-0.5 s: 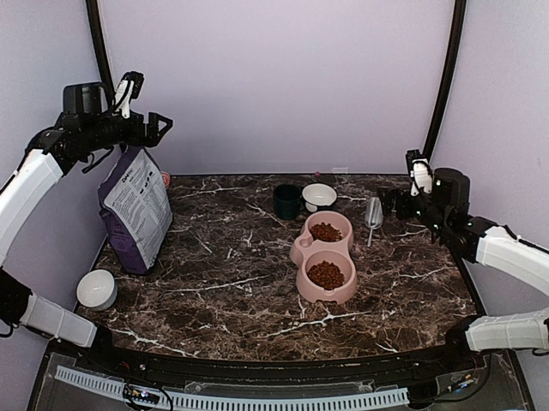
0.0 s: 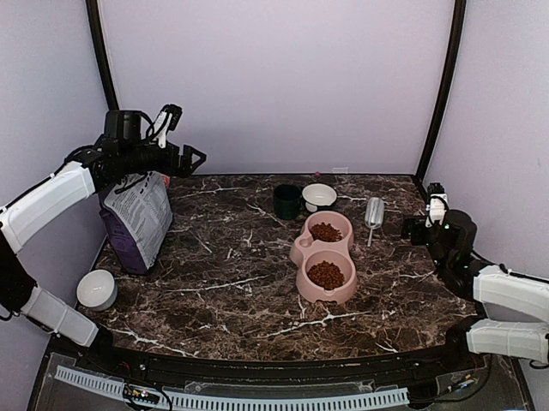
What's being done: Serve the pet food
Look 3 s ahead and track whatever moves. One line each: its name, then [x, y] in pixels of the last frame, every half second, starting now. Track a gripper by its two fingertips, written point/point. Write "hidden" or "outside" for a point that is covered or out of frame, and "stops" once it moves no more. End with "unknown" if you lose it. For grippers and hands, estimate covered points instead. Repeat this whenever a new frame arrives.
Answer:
robot's left gripper: [180, 151]/[206, 158] [187, 165]/[212, 173] [188, 168]/[213, 176] [188, 169]/[213, 178] [182, 170]/[209, 180] [171, 162]/[199, 172] [167, 159]/[196, 169]
robot's right gripper: [405, 210]/[439, 209] [410, 222]/[443, 220] [413, 217]/[445, 217] stops

